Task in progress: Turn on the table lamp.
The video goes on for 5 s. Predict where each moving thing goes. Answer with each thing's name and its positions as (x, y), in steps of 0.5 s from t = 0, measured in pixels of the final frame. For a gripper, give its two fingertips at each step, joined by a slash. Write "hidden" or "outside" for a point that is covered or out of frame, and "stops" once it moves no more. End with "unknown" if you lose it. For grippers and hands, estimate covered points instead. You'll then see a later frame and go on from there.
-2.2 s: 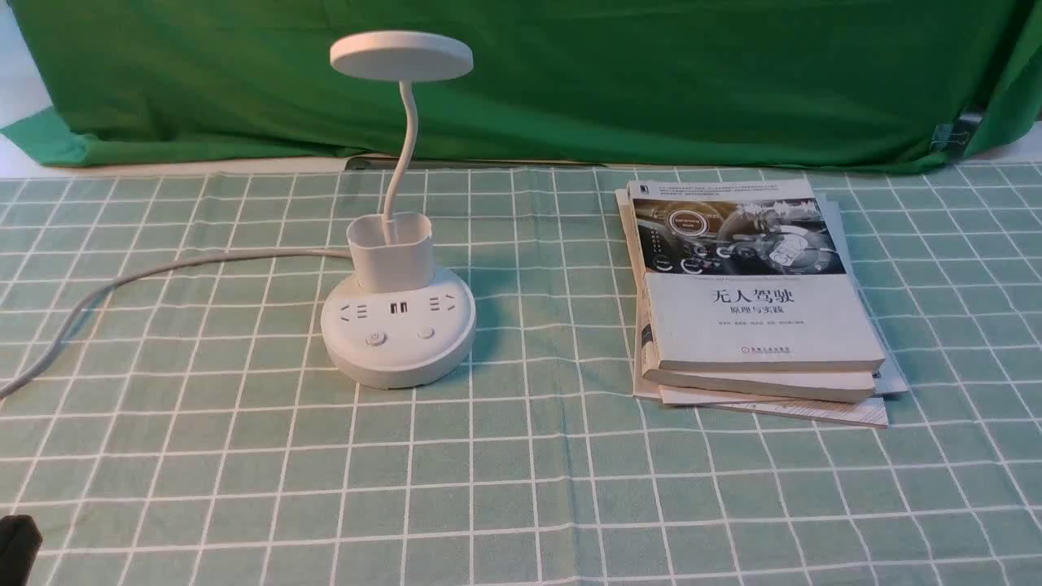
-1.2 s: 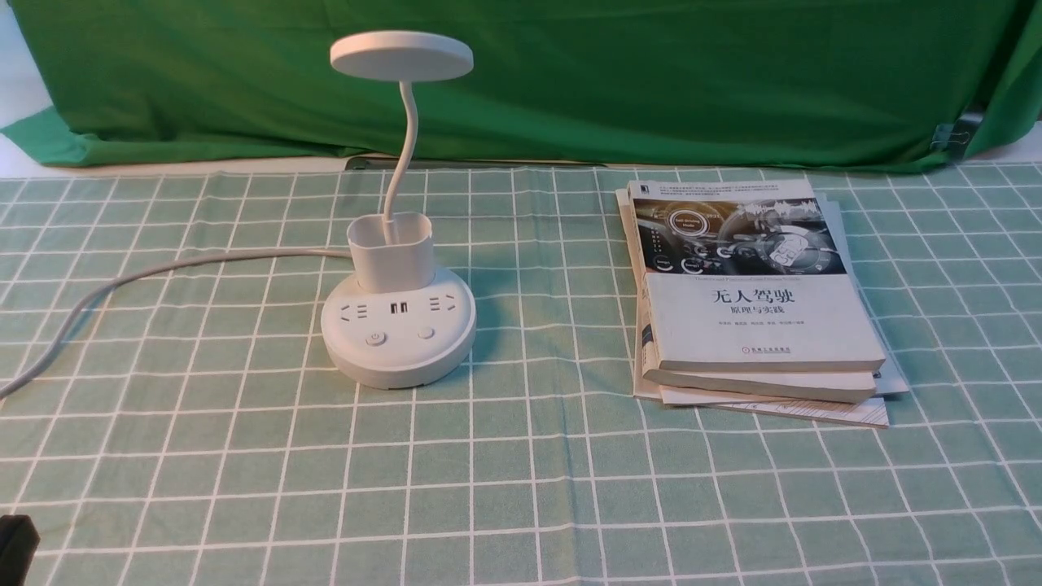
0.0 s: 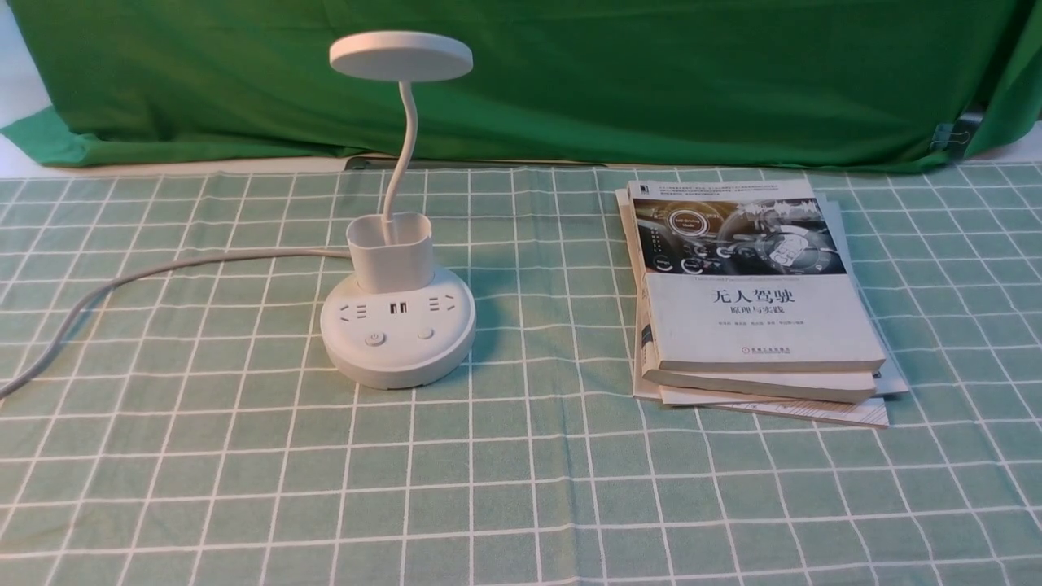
robot's left gripper: outside (77, 248)/(78, 248) (404, 354)/(404, 354) (441, 312)/(441, 312) (423, 312)/(423, 313) (434, 313)/(434, 313) (442, 309)/(442, 309) (440, 295)/(440, 295) (440, 316)/(441, 316) (440, 305)/(441, 305) (437, 303)/(438, 303)

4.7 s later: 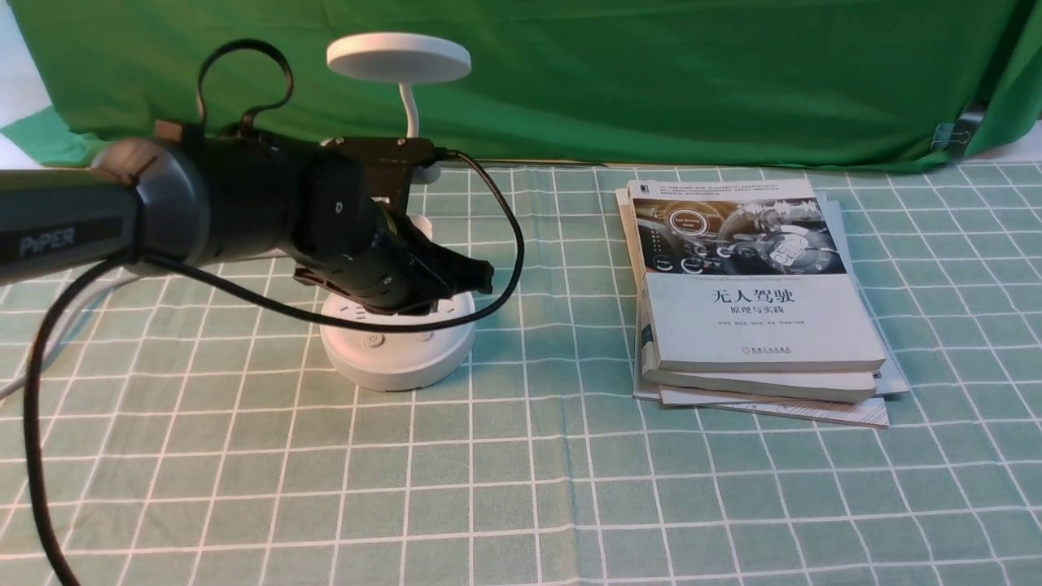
robot's left gripper: (439, 294)/(440, 294) (436, 316)/(436, 316) (440, 328)/(440, 328) (429, 324)/(430, 324) (461, 333)/(461, 333) (381, 242)/(381, 243) outside (41, 536)/(42, 537) (51, 545)/(52, 546) (21, 494)/(22, 494) (22, 496)/(23, 496)

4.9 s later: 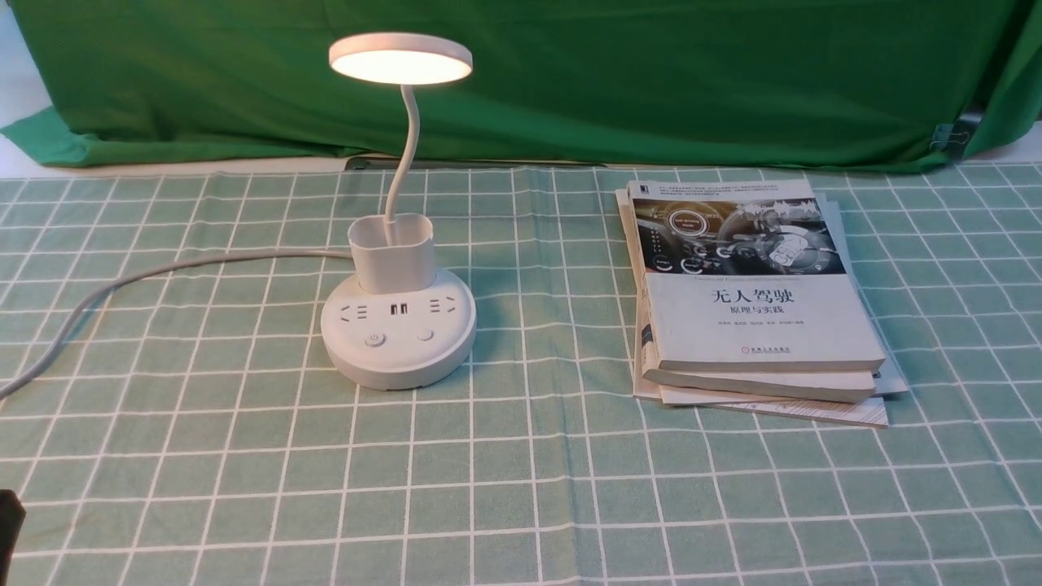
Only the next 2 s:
robot's left gripper: (21, 494)/(22, 494) (23, 513)/(24, 514) (20, 513)/(21, 513) (24, 517)/(25, 517) (31, 522)/(31, 522)

